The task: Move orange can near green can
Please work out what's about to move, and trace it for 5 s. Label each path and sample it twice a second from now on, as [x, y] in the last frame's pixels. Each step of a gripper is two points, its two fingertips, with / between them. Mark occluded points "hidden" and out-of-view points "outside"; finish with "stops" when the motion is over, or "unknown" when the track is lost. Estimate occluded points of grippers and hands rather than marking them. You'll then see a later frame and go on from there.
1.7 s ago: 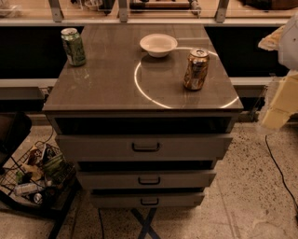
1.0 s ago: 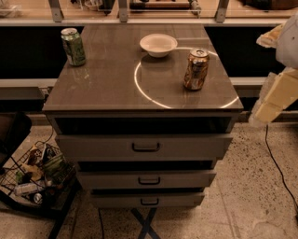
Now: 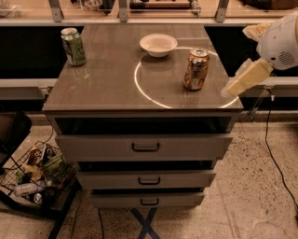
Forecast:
robot gripper: [223, 94]/[244, 31] [220, 95]/[243, 36] [217, 97]/[242, 45] [214, 99]/[241, 51] [209, 97]/[236, 53] [201, 92]/[230, 51] [193, 88]/[223, 50] [189, 84]/[219, 49] [184, 82]/[211, 49] [180, 78]/[201, 52] [179, 71]/[194, 55]

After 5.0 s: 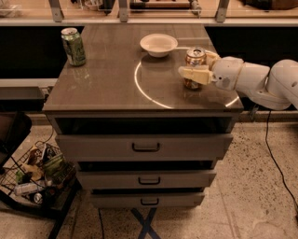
orange can: [195, 69] [193, 69] [186, 60] [168, 50] [134, 45] [104, 54] [91, 56] [90, 54] [91, 50] [96, 52] [96, 53]
robot gripper: [179, 71]/[194, 55] [179, 70]/[192, 55] [173, 62]/[186, 47] [154, 53]/[168, 37] [119, 46]/[132, 32] [88, 55]/[101, 41] [75, 57]/[88, 43] [74, 55]/[87, 41] [75, 51]/[88, 38] [81, 51]/[94, 40] [82, 52]/[95, 40]

